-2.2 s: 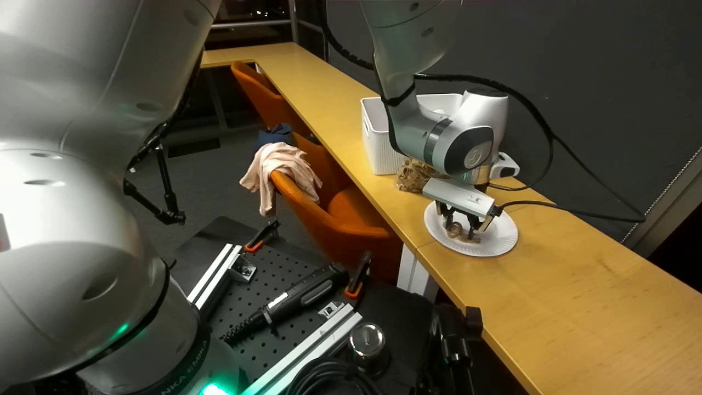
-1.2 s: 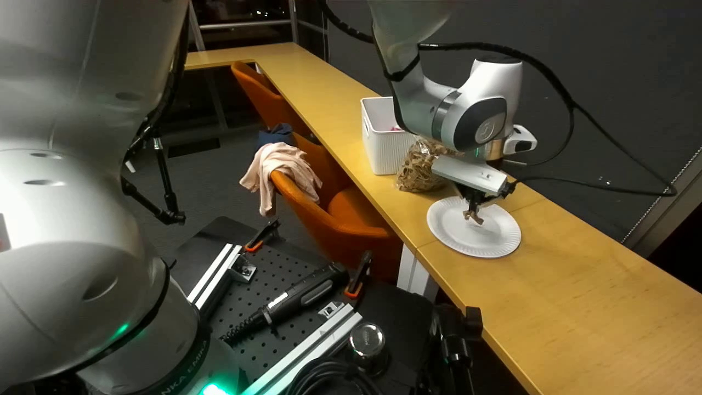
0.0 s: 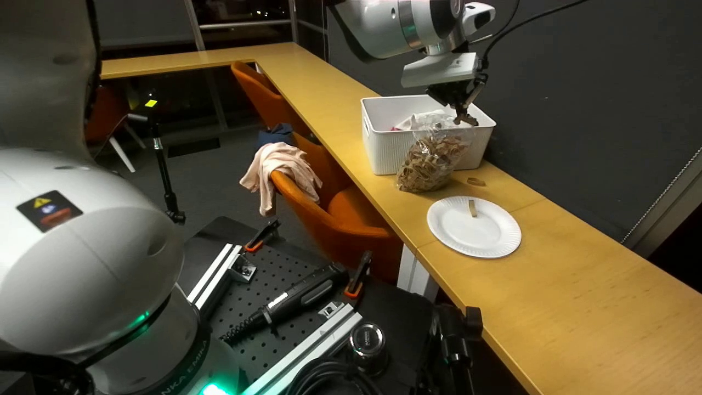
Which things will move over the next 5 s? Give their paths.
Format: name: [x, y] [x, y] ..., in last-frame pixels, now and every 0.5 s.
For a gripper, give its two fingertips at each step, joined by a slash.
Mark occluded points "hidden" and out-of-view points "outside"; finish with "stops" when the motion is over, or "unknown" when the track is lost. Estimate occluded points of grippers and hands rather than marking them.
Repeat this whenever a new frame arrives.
clump of brown chips: [465, 119] [457, 123] [454, 128] [452, 133] [450, 138] [450, 138] [450, 138] [450, 138] hidden hidden hidden
gripper: [464, 115]/[462, 115] [456, 120]/[454, 121] [456, 116]/[455, 116] [461, 111]/[443, 115] [477, 98]/[442, 107] [498, 108]/[458, 114] [515, 149]/[470, 146] [509, 171]/[467, 166] [502, 190]/[464, 186] [494, 207]/[459, 204] [498, 205]/[463, 203]

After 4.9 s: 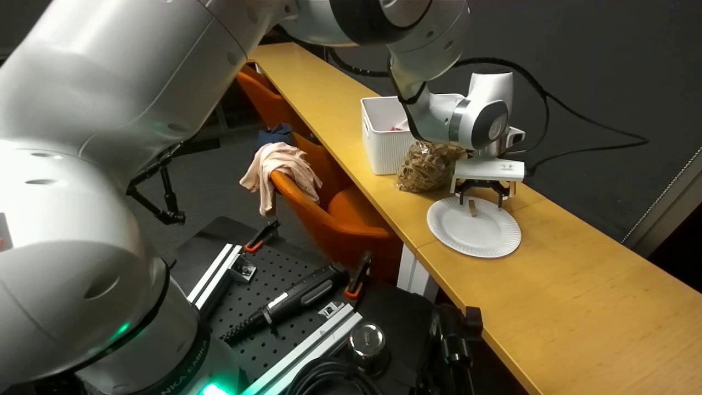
white paper plate: [474, 227] [474, 227] [477, 225] [484, 221] [488, 226] [490, 235] stops
flat tan chip: [473, 207] [473, 207] [472, 207] [473, 206] [478, 207] [486, 204] [499, 178] [512, 153] [500, 134] [466, 122] [452, 129]
gripper: [498, 205]/[463, 203] [499, 202]/[465, 201] [494, 202]/[461, 201] [493, 203]/[460, 202] [486, 208]/[464, 207] [475, 206]/[473, 206] [478, 197]/[478, 197] [501, 163]/[500, 163] [494, 111]/[494, 111] [451, 112]/[451, 112] [449, 119]/[441, 120]

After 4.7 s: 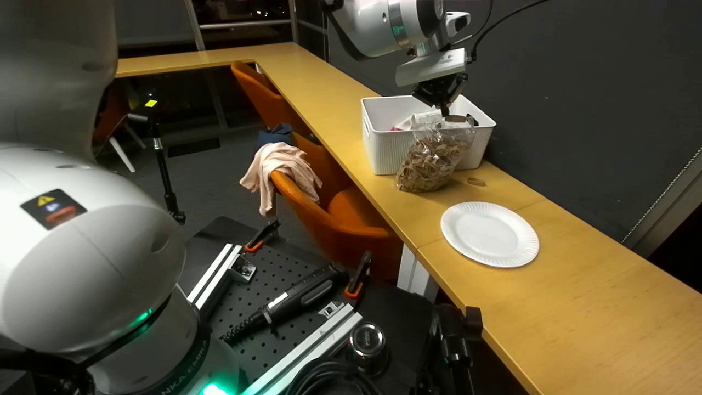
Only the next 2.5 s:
flat tan chip: [455, 119] [451, 133] stops
gripper: [446, 115]/[446, 115] [452, 118]/[438, 120] [462, 103]/[428, 110] [459, 95]/[423, 101] [465, 104]/[425, 108] [471, 120]/[429, 121]

